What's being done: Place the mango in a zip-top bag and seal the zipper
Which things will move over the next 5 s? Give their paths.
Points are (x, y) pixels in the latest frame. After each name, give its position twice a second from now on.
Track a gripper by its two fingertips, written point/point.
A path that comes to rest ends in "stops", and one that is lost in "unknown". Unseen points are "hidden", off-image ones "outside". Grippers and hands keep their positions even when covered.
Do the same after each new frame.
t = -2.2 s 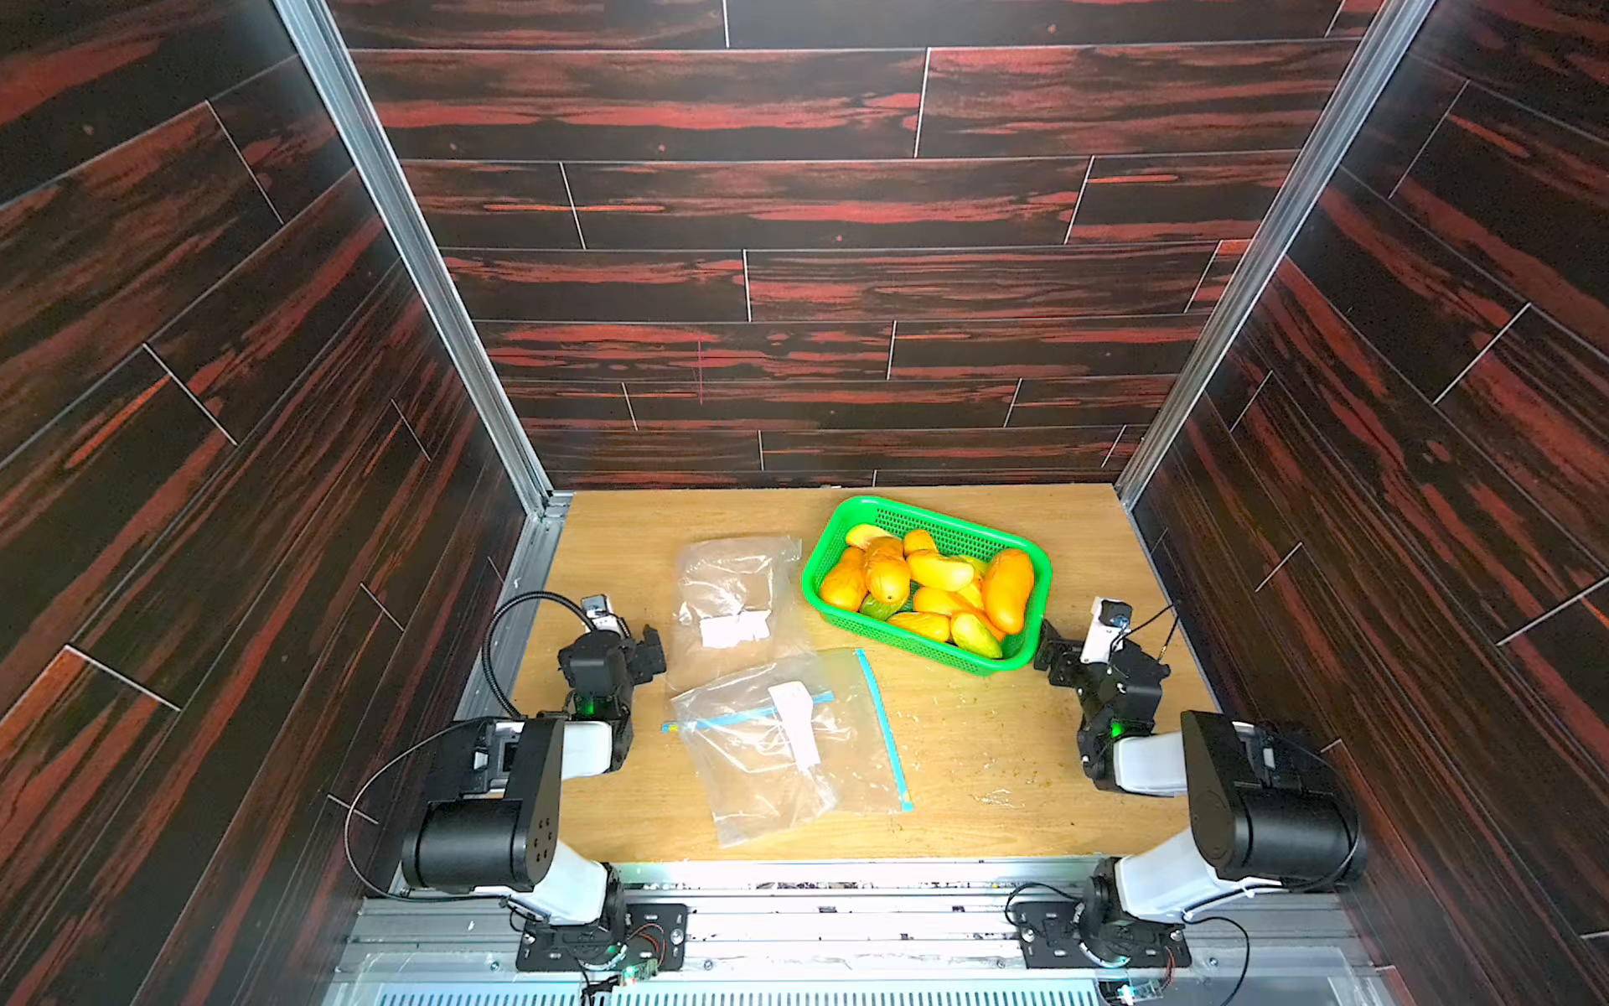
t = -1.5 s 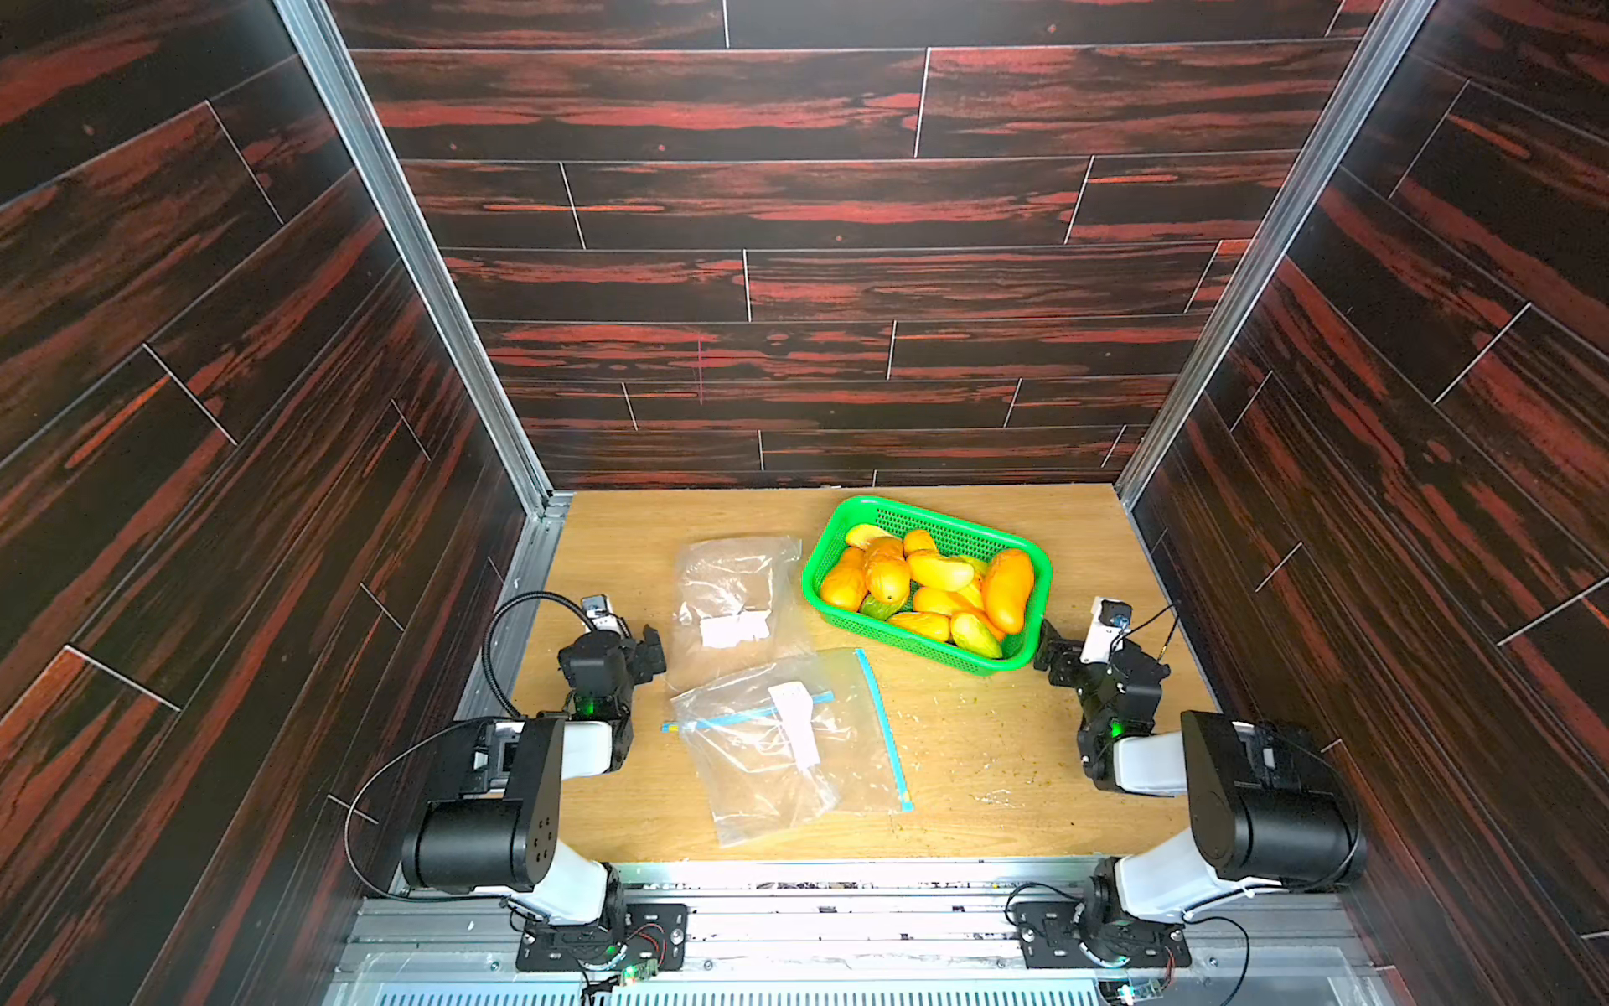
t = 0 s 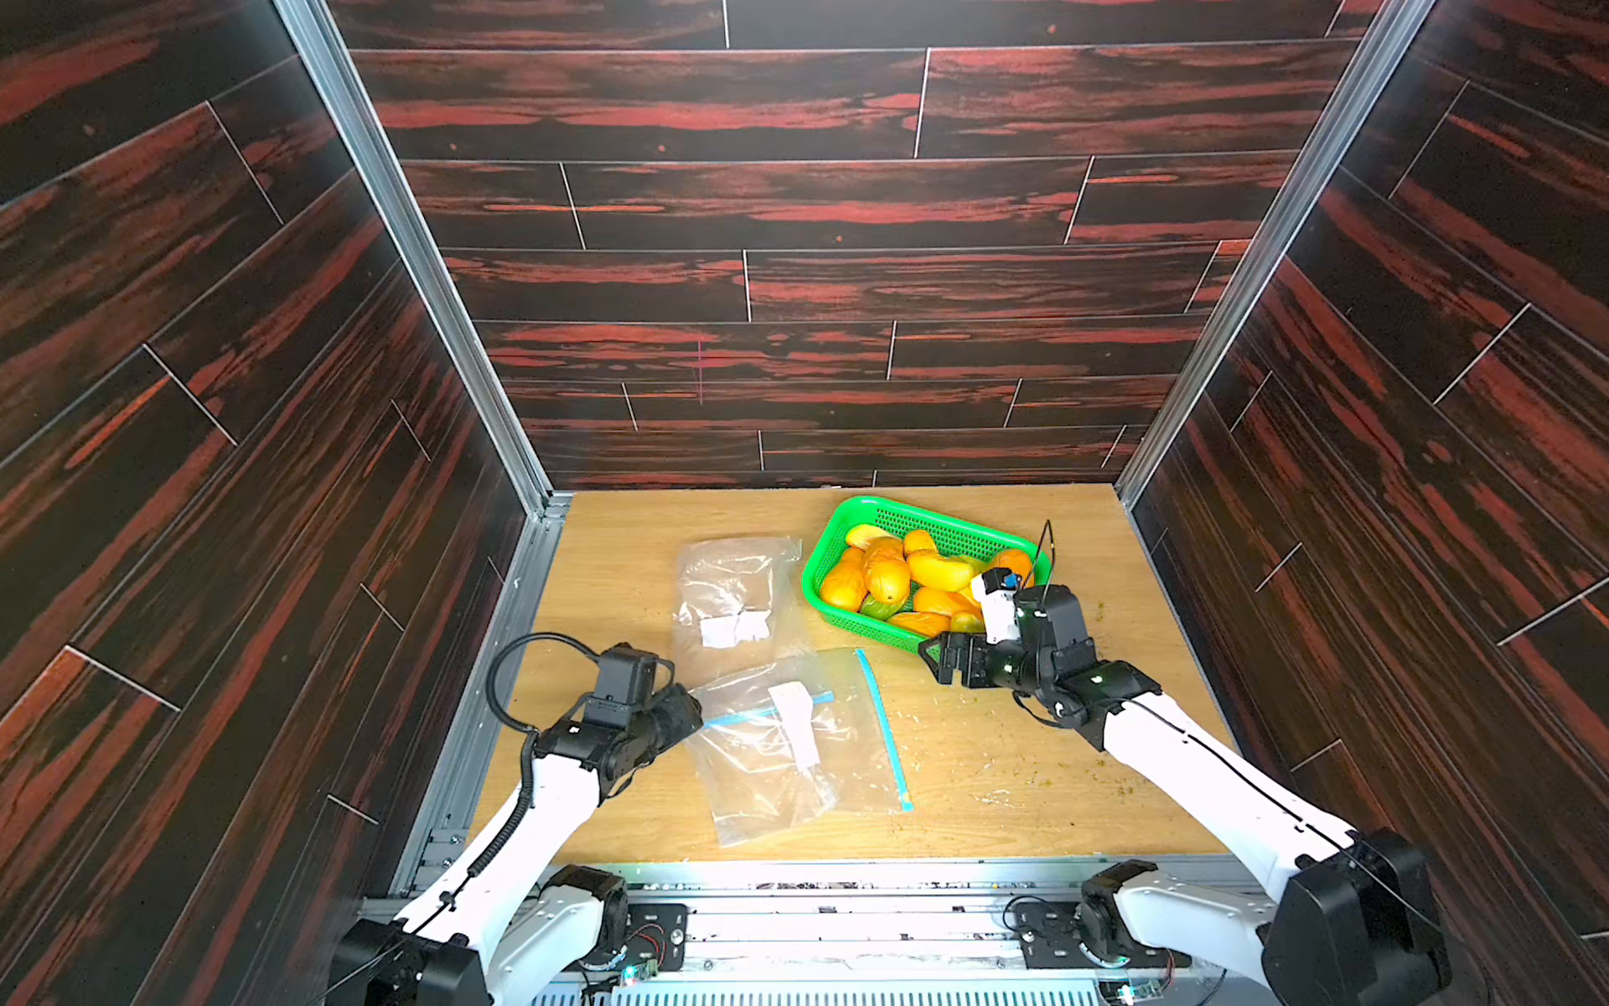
clear zip-top bag with blue zipper: (804, 734) (789, 724) (774, 714) (759, 704) (759, 704) (759, 704) (759, 704) (754, 704) (754, 704) (739, 659) (730, 628)
second clear zip-top bag: (757, 765) (754, 738) (752, 711) (749, 684) (749, 684) (749, 684) (749, 684) (749, 684) (749, 684) (746, 668) (746, 658)
robot's left gripper: (670, 726)/(699, 707) (700, 685)/(701, 685) (679, 632)/(680, 631) (678, 642)/(678, 642) (678, 646)/(679, 645) (678, 646)/(679, 646) (678, 646)/(679, 646) (678, 646)/(678, 646) (677, 647)/(678, 646) (635, 634)/(669, 620) (635, 579)/(681, 563)
robot's right gripper: (919, 649)/(969, 649) (914, 626)/(965, 628) (871, 633)/(914, 630) (844, 673)/(875, 679) (827, 670)/(855, 678) (821, 684)/(858, 689) (820, 693)/(852, 700) (815, 689)/(839, 695) (819, 698)/(838, 704) (814, 670)/(814, 670) (797, 610)/(798, 610)

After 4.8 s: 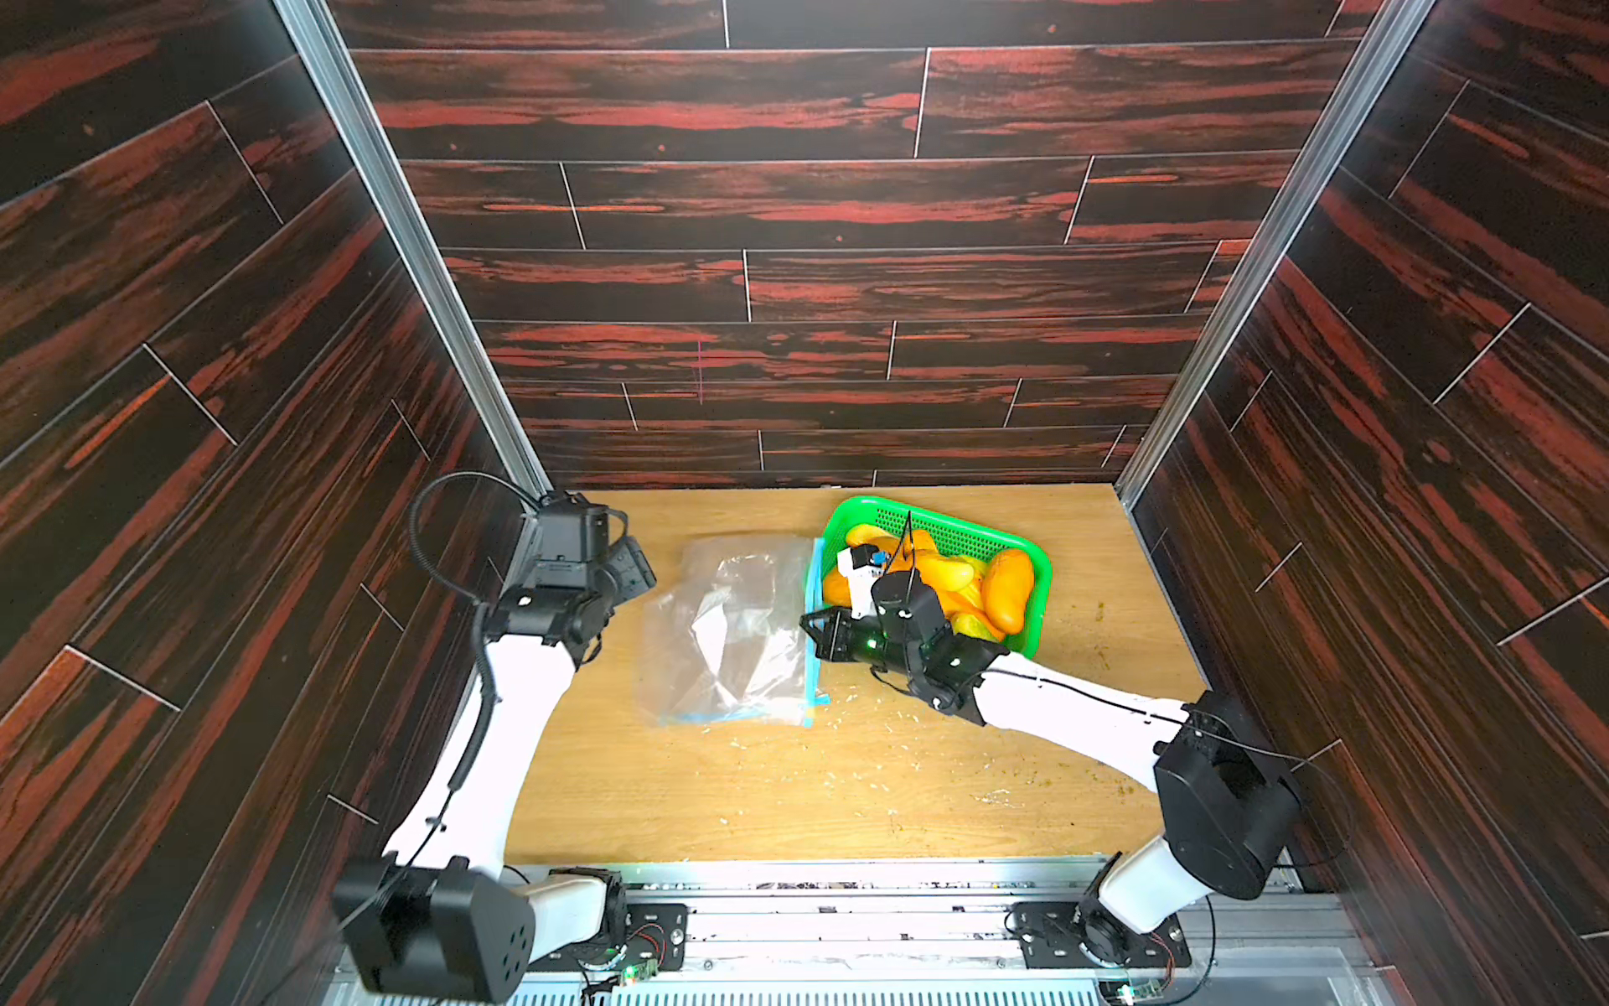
robot's left gripper: (594, 580)/(640, 559) (725, 622)/(768, 620) (764, 637)/(810, 646) (769, 627)/(796, 633) (772, 628)/(773, 628) (773, 625)/(773, 625) (772, 624)/(778, 625) (779, 624)/(793, 625) (771, 608)/(771, 608) stops
robot's right gripper: (801, 622)/(801, 622) (793, 599)/(793, 599) (792, 606)/(792, 606) (792, 606)/(792, 607) (787, 609)/(804, 613) (807, 609)/(831, 611) (795, 611)/(803, 612) (800, 615)/(800, 615) (816, 624)/(820, 625) (841, 591)/(874, 592) (867, 586)/(906, 589)

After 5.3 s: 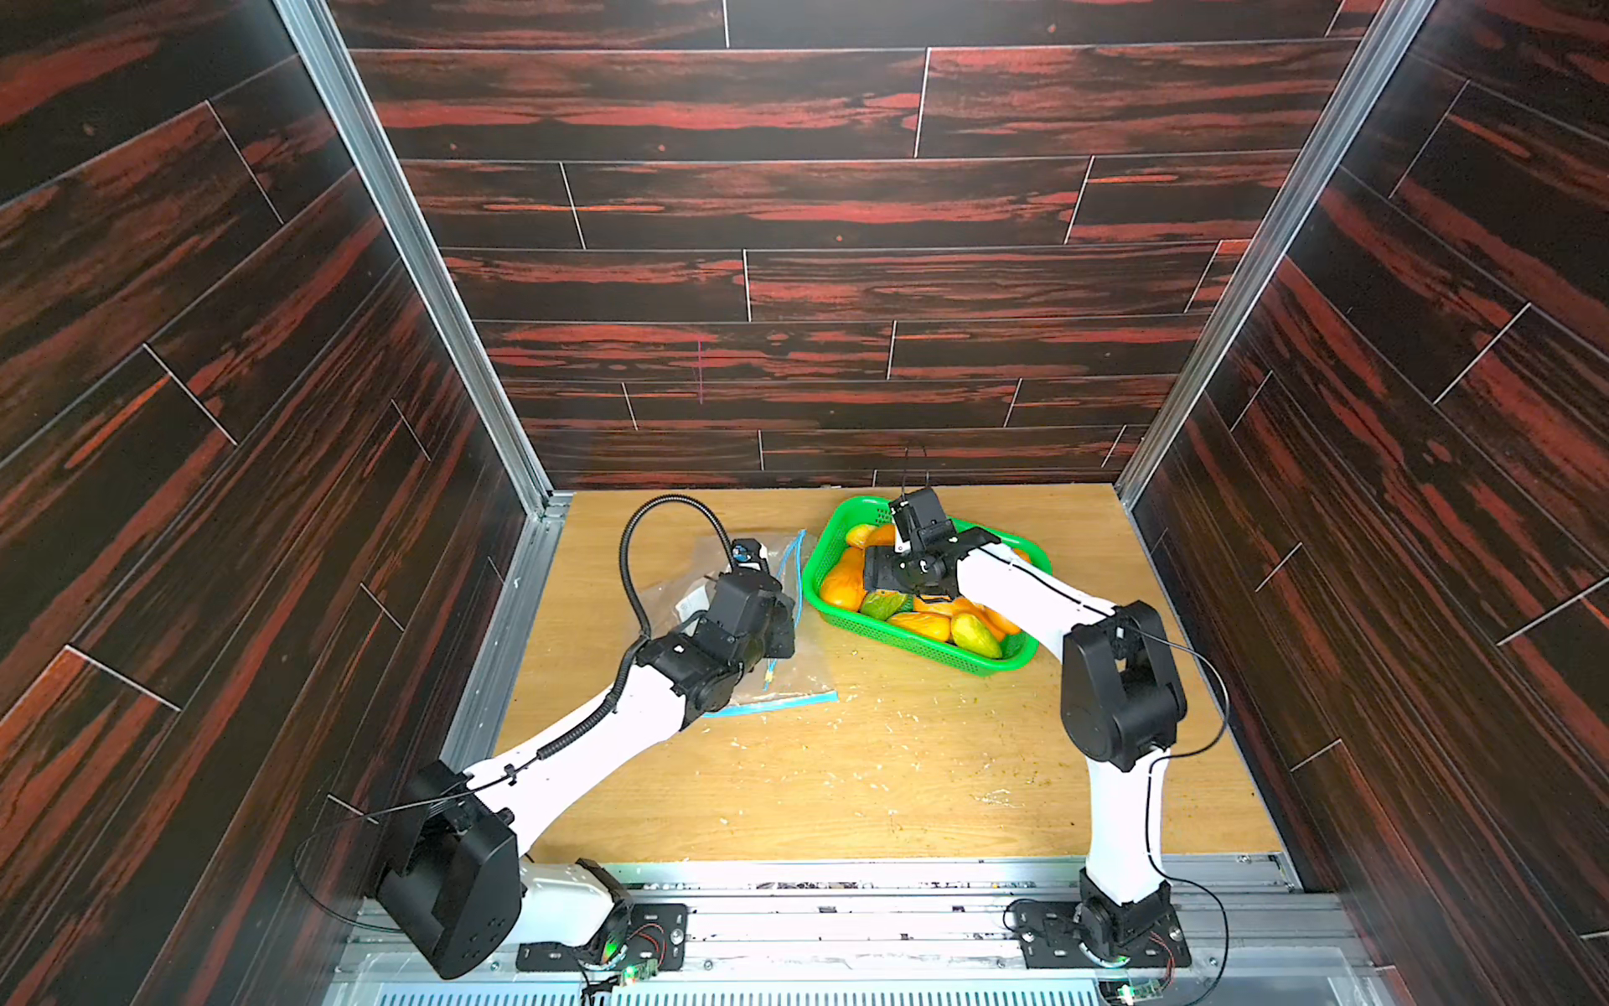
clear zip-top bag with blue zipper: (729, 616) (726, 615) (724, 615) (728, 618) (732, 622) (744, 627) stops
yellow-orange mango: (888, 566) (886, 556) (859, 579) (815, 616) (811, 611) (806, 613) (779, 638) (747, 654) (733, 653) stops
robot's right gripper: (867, 574)/(911, 577) (875, 570)/(899, 573) (855, 609)/(877, 607) (807, 638)/(823, 636) (809, 640)/(829, 641) (795, 613)/(818, 615) (798, 593)/(827, 594) (910, 567)/(948, 574) (987, 578)/(1029, 590) (990, 563)/(1031, 574) (994, 563)/(1027, 570)

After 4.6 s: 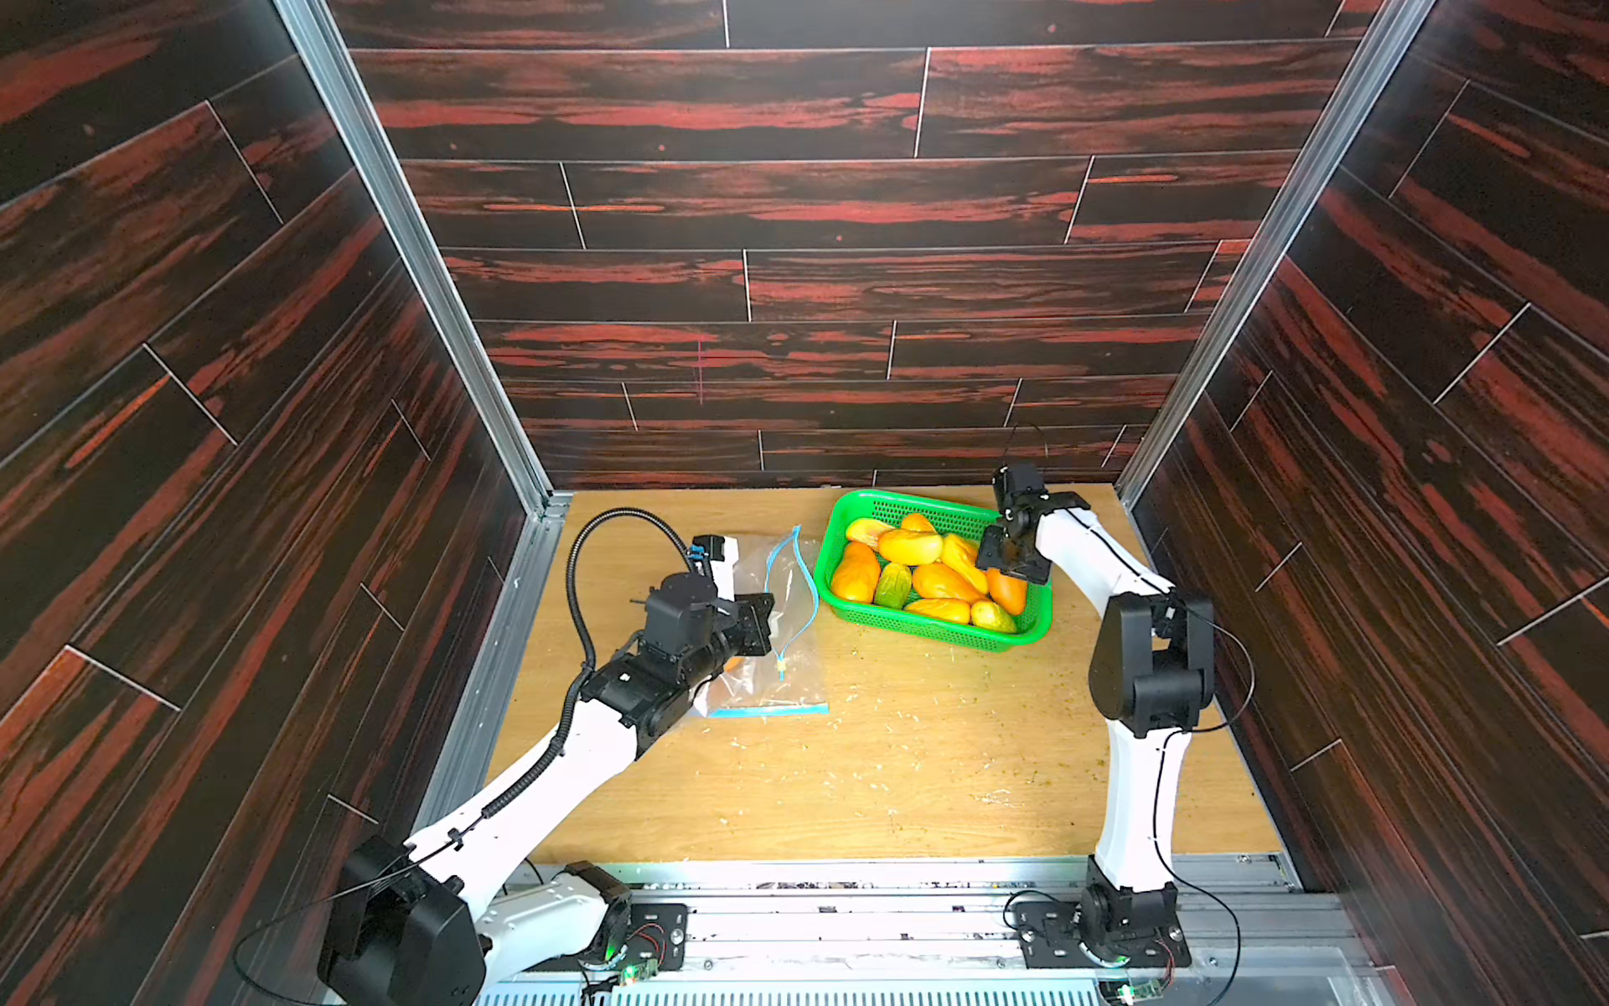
large orange mango: (1008, 581) (1008, 581) (1008, 581) (1008, 581) (1008, 561) (898, 547) (813, 560) (767, 610) (750, 646) (750, 660) (749, 661)
robot's left gripper: (771, 599)/(772, 599) (771, 599)/(772, 599) (770, 600)/(770, 600) (769, 600)/(770, 600) (770, 599)/(771, 598) (782, 593)/(783, 593) (777, 580)/(778, 580) (762, 574)/(762, 574) (740, 560)/(742, 559) (746, 566)/(748, 566) (748, 571)/(749, 570)
robot's right gripper: (992, 564)/(1028, 573) (994, 555)/(1034, 564) (989, 544)/(1033, 552) (994, 553)/(1025, 558) (996, 519)/(1026, 527) (861, 523)/(880, 516) (813, 547)/(827, 537) (806, 532)/(838, 519) (943, 548)/(991, 557) (964, 603)/(1014, 612) (981, 605)/(1004, 609)

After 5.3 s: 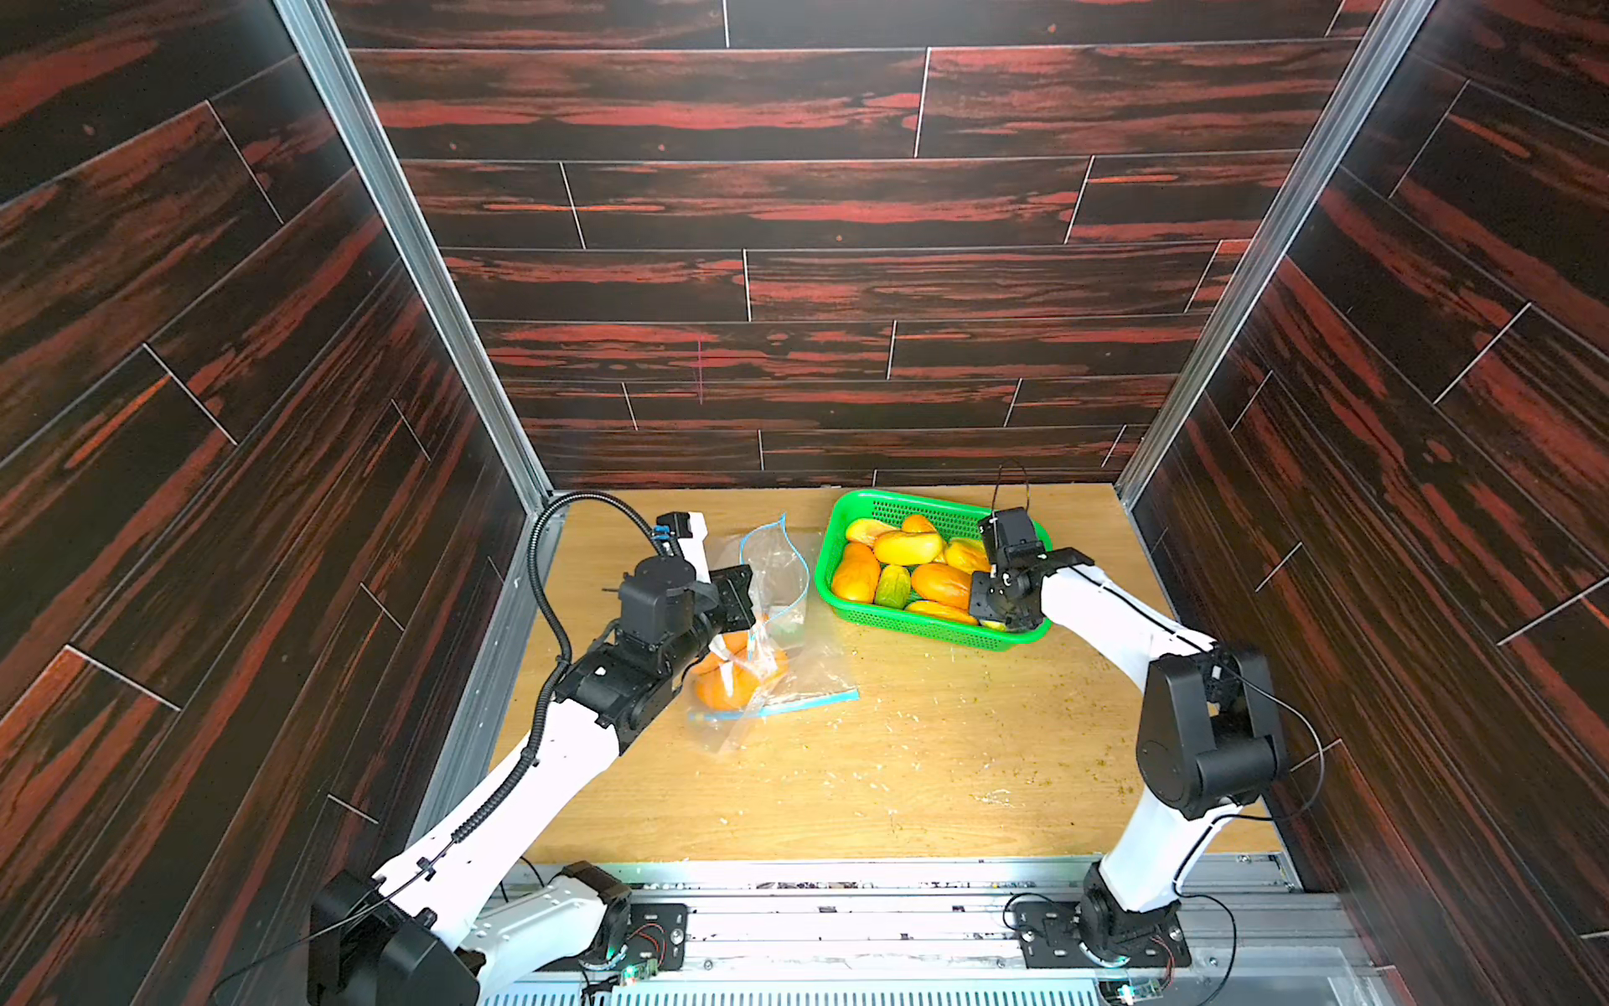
yellow-green mango: (996, 616) (909, 594) (797, 566) (764, 614) (729, 661) (713, 673) stops
yellow mango: (908, 546) hidden hidden hidden (908, 546) (906, 547) (905, 544) (905, 535) (839, 530) (774, 601) (762, 646)
robot's right gripper: (983, 605)/(1004, 608) (953, 531)/(972, 533) (803, 560)/(815, 555) (794, 551)/(826, 543) (938, 523)/(977, 535) (920, 531)/(953, 541) (905, 538)/(927, 544) (913, 538)/(927, 542) (843, 531)/(856, 525) (786, 557)/(820, 542) (927, 517)/(973, 519)

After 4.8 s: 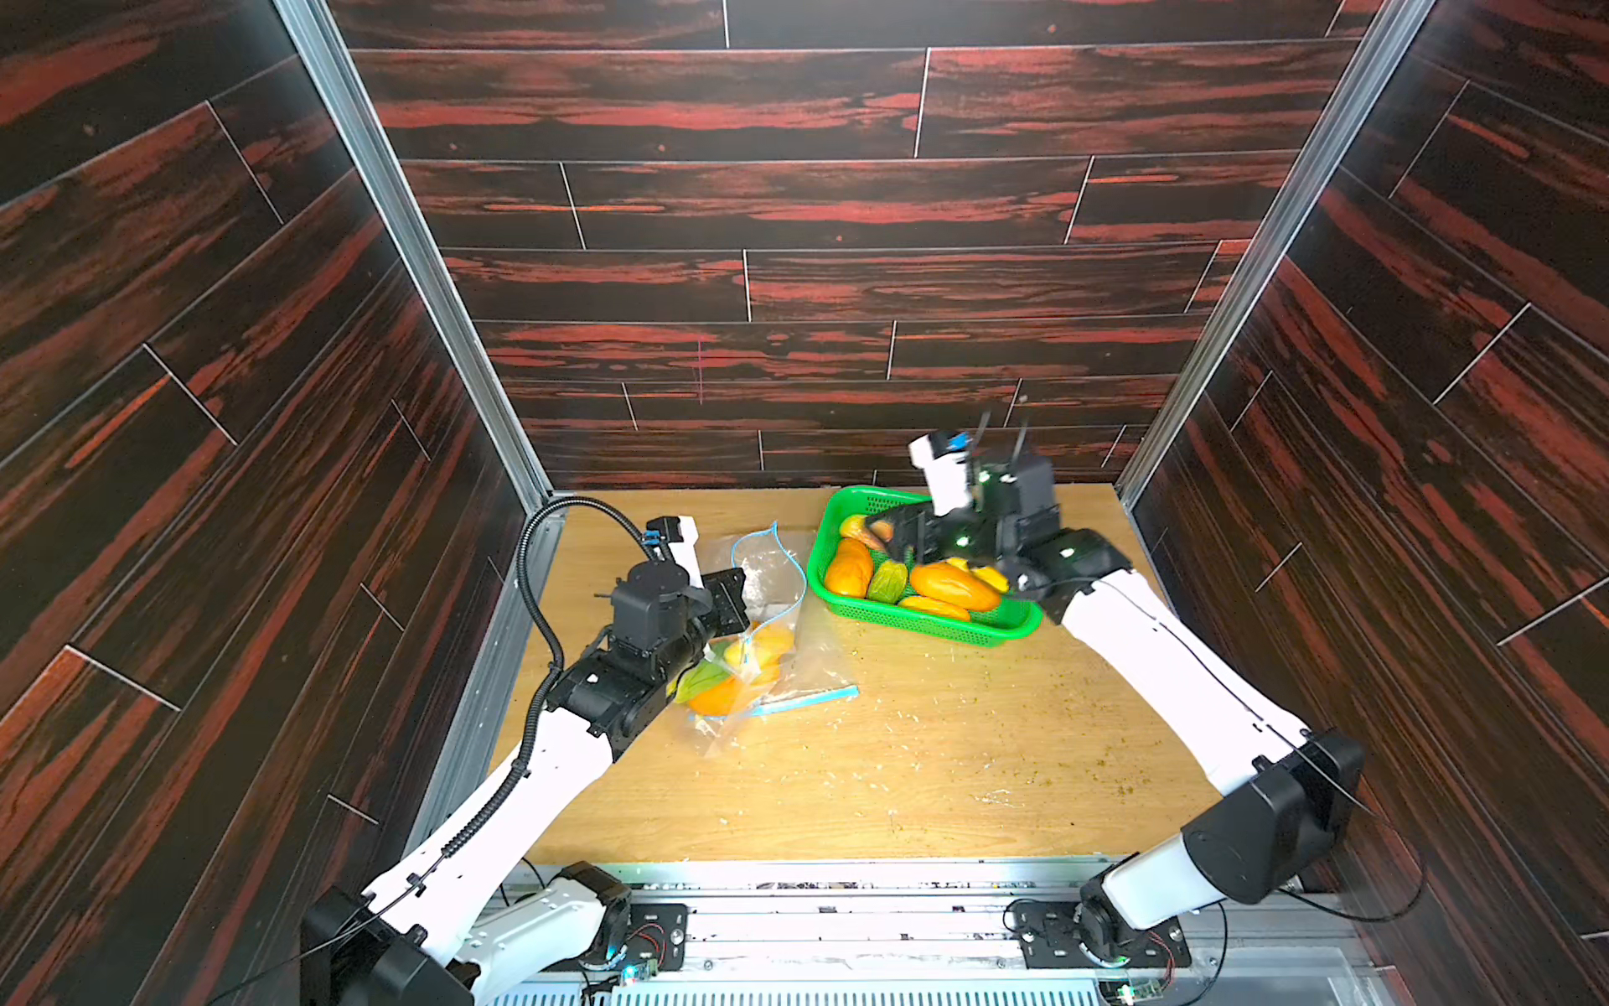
golden mango: (978, 571) (979, 571) (983, 573) (989, 579) (993, 586) (991, 589) (993, 594) (988, 601) (991, 609) (998, 588) (1003, 558)
robot's right gripper: (865, 523)/(906, 515) (953, 545)/(996, 546) (953, 555)/(995, 555) (952, 561)/(996, 555) (960, 564)/(986, 564) (973, 540)/(998, 543) (973, 575)/(1013, 574) (959, 577)/(1003, 576) (965, 586)/(996, 586) (970, 578)/(994, 578) (960, 490)/(981, 492)

